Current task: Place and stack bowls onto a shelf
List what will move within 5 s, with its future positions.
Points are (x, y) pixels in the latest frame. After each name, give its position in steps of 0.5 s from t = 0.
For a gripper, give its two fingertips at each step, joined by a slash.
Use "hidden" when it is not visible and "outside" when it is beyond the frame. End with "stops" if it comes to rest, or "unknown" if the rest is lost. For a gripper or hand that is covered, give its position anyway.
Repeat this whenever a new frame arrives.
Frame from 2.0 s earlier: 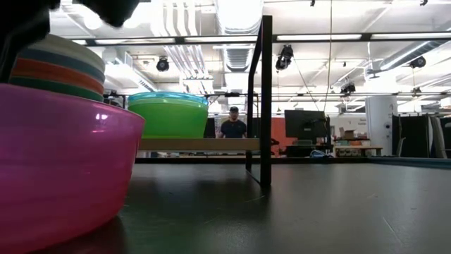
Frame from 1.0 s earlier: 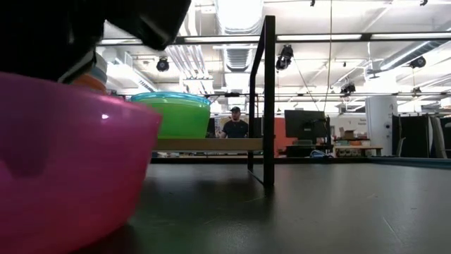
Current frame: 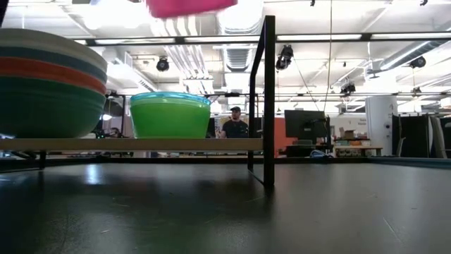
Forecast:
pink translucent bowl: (190, 3) (170, 63) (169, 93) (169, 97) stops
left gripper: outside (157, 79)/(154, 76) (159, 93)/(156, 89) (165, 67)/(170, 59) (148, 46)/(152, 35) (144, 31)/(143, 21) (134, 18)/(129, 7) (120, 18)/(112, 2) (112, 24)/(101, 3) (112, 30)/(100, 9) (114, 35)/(102, 15)

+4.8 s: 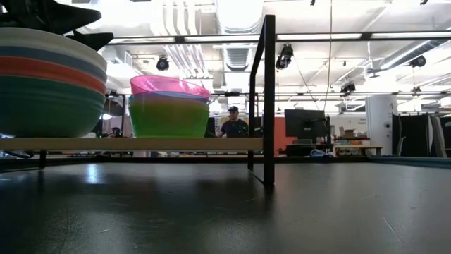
right gripper: outside outside outside outside outside outside (345, 13)/(343, 26) (344, 41)/(347, 51) (345, 56)/(350, 65) (346, 62)/(352, 70) (348, 68)/(355, 75)

